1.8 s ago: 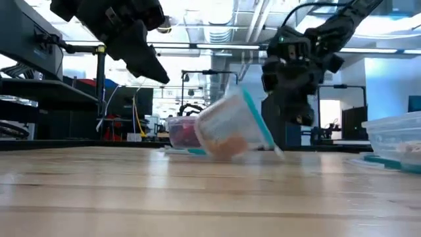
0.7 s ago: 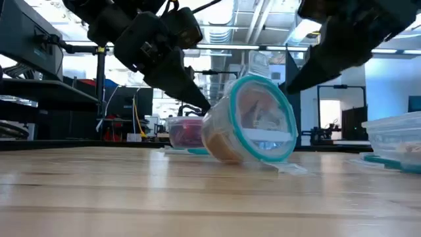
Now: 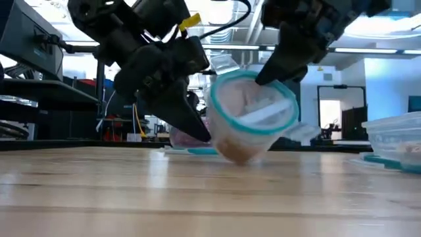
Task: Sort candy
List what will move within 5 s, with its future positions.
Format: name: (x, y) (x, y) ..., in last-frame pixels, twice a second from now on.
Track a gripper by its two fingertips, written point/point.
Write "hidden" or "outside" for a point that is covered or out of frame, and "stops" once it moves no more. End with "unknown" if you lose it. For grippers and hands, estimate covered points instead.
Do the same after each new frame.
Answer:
round clear container with teal lid: (252, 116) (252, 127) (254, 126) (256, 125) (258, 123) (260, 122) (261, 121) (266, 121) (268, 122) stops
left gripper: (209, 141)/(207, 138) (198, 142)/(196, 139) (178, 140)/(176, 137) (186, 123)/(184, 120) (195, 106)/(192, 103) (205, 76)/(202, 72) (222, 108)/(219, 105) (225, 104)/(224, 102) (221, 107)/(224, 108) (217, 111)/(224, 114) (227, 78)/(230, 73)
right gripper: (257, 82)/(261, 84) (253, 94)/(276, 97) (260, 78)/(270, 90) (247, 82)/(255, 90) (234, 87)/(240, 90) (228, 89)/(233, 89) (227, 88)/(233, 89) (230, 85)/(235, 86) (234, 80)/(237, 76) (239, 75)/(240, 66) (273, 60)/(273, 52)

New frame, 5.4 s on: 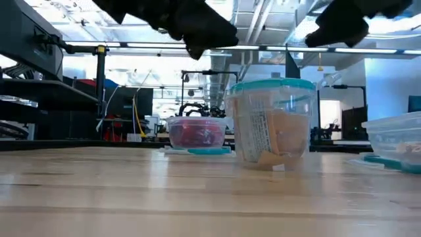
left gripper: (237, 44)/(236, 32) (263, 58)/(262, 47) (271, 52)/(270, 40) (296, 80)/(293, 76) (296, 80)/(293, 76) (305, 82)/(303, 75) (314, 84)/(312, 74) (314, 84)/(315, 70) (285, 55)/(283, 45) (246, 95)/(243, 93) (254, 89)/(248, 90)
right gripper: (307, 45)/(307, 39) (342, 45)/(342, 39) (340, 53)/(339, 74) (328, 95)/(331, 79) (331, 20)/(333, 16) (319, 57)/(318, 52) (306, 94)/(303, 88) (303, 120)/(299, 115) (345, 106)/(340, 101) (320, 101)/(316, 95) (318, 112)/(316, 105)

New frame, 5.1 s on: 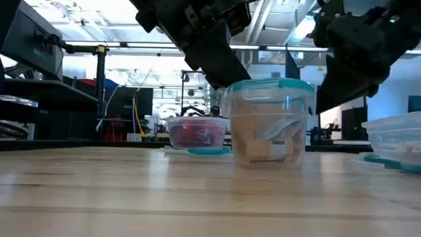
round clear container with teal lid: (269, 123) (262, 123) (267, 123) (272, 122) (270, 122) (268, 123) (271, 123) (273, 123) (264, 123) (251, 123) (249, 122)
left gripper: (255, 88)/(249, 90) (234, 69)/(230, 67) (241, 66)/(238, 63) (249, 63)/(246, 59) (262, 72)/(257, 71) (275, 81)/(269, 81) (287, 83)/(282, 83) (300, 85)/(295, 85) (266, 70)/(262, 69) (220, 50)/(217, 48) (189, 63)/(187, 60)
right gripper: (317, 114)/(316, 107) (332, 82)/(326, 76) (351, 78)/(346, 72) (370, 74)/(366, 67) (344, 91)/(339, 84) (321, 105)/(317, 98) (317, 108)/(313, 101) (313, 111)/(309, 105) (295, 83)/(295, 80) (272, 47)/(277, 49) (274, 78)/(280, 80)

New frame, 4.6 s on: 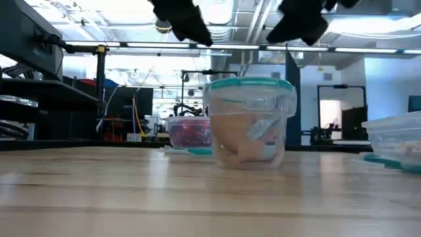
round clear container with teal lid: (249, 122) (249, 122) (250, 122) (270, 117) (285, 130) (285, 130) (285, 130) (287, 130) (291, 131) (294, 131) (298, 131)
left gripper: (211, 46)/(209, 43) (187, 65)/(185, 61) (176, 74)/(174, 65) (178, 83)/(176, 79) (207, 118)/(210, 113) (237, 132)/(236, 128) (246, 123)/(251, 117) (253, 124)/(259, 118) (258, 132)/(262, 126) (263, 139)/(265, 134) (266, 139)/(268, 134)
right gripper: (268, 40)/(274, 42) (272, 78)/(280, 80) (264, 80)/(280, 84) (291, 86)/(303, 91) (280, 49)/(277, 34) (277, 75)/(284, 78) (286, 83)/(294, 85) (290, 88)/(297, 91) (289, 92)/(297, 96) (288, 96)/(296, 101) (285, 97)/(293, 103)

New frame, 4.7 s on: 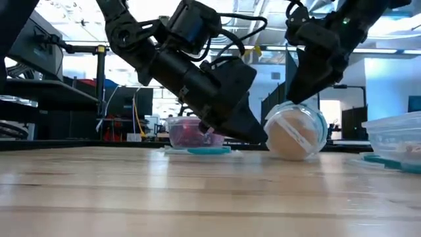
round clear container with teal lid: (295, 131) (300, 131) (305, 131) (305, 131) (294, 124) (287, 121) (284, 125) (277, 128) (278, 128) (278, 128) (320, 133)
left gripper: (265, 142)/(266, 138) (266, 137)/(269, 132) (265, 136)/(268, 131) (262, 143)/(263, 138) (262, 145)/(264, 141) (262, 146)/(265, 142) (254, 152)/(257, 147) (224, 157)/(230, 152) (226, 151)/(231, 146) (235, 147)/(240, 141) (286, 149)/(291, 143)
right gripper: (287, 98)/(296, 103) (284, 97)/(292, 103) (278, 94)/(285, 101) (307, 100)/(317, 105) (295, 95)/(305, 100) (272, 90)/(285, 95) (271, 94)/(285, 97) (269, 98)/(280, 100) (286, 81)/(290, 76) (306, 61)/(303, 47) (311, 58)/(308, 47)

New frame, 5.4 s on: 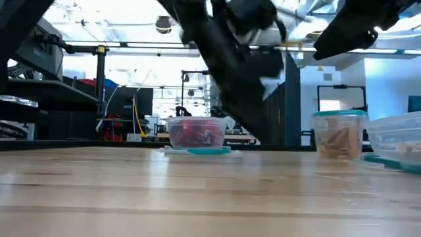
rectangular clear container of white candy: (416, 138) (416, 138) (416, 138) (411, 138) (379, 128) (303, 105) (299, 142) (303, 145) stops
rectangular lid with teal rim: (407, 164) (407, 164) (407, 164) (403, 163) (395, 162) (395, 162) (395, 162) (395, 162) (395, 149) (397, 117) (398, 84)
left gripper: (273, 146)/(277, 142) (184, 72)/(185, 65) (178, 70)/(178, 60) (173, 69)/(173, 56) (174, 69)/(174, 56) (175, 67)/(175, 54) (173, 67)/(173, 54) (173, 68)/(173, 56) (176, 63)/(176, 50) (184, 48)/(183, 36) (192, 34)/(190, 22)
right gripper: (315, 59)/(314, 46) (340, 83)/(334, 65) (362, 111)/(366, 100) (384, 136)/(394, 130) (380, 138)/(386, 129) (289, 106)/(294, 97) (332, 126)/(334, 116) (405, 77)/(409, 71) outside outside outside

